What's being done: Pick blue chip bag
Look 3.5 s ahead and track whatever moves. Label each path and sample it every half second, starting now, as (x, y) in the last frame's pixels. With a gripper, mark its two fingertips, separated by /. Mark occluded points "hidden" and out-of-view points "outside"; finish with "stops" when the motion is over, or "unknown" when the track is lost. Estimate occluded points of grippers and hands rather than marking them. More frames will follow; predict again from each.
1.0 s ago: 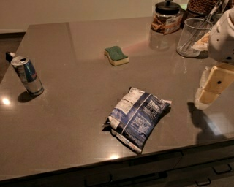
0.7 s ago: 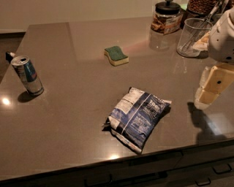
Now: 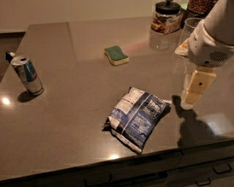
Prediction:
blue chip bag: (136, 118) (136, 118) (136, 118) (136, 118) (136, 118) (138, 120) (142, 115) (151, 95)
robot gripper: (186, 107)/(176, 53) (174, 113)/(161, 62) (162, 119)/(145, 71) (154, 122)/(136, 76) (148, 127)/(131, 82) (143, 119)/(135, 96) (146, 109)/(142, 99) (157, 86)/(154, 79)

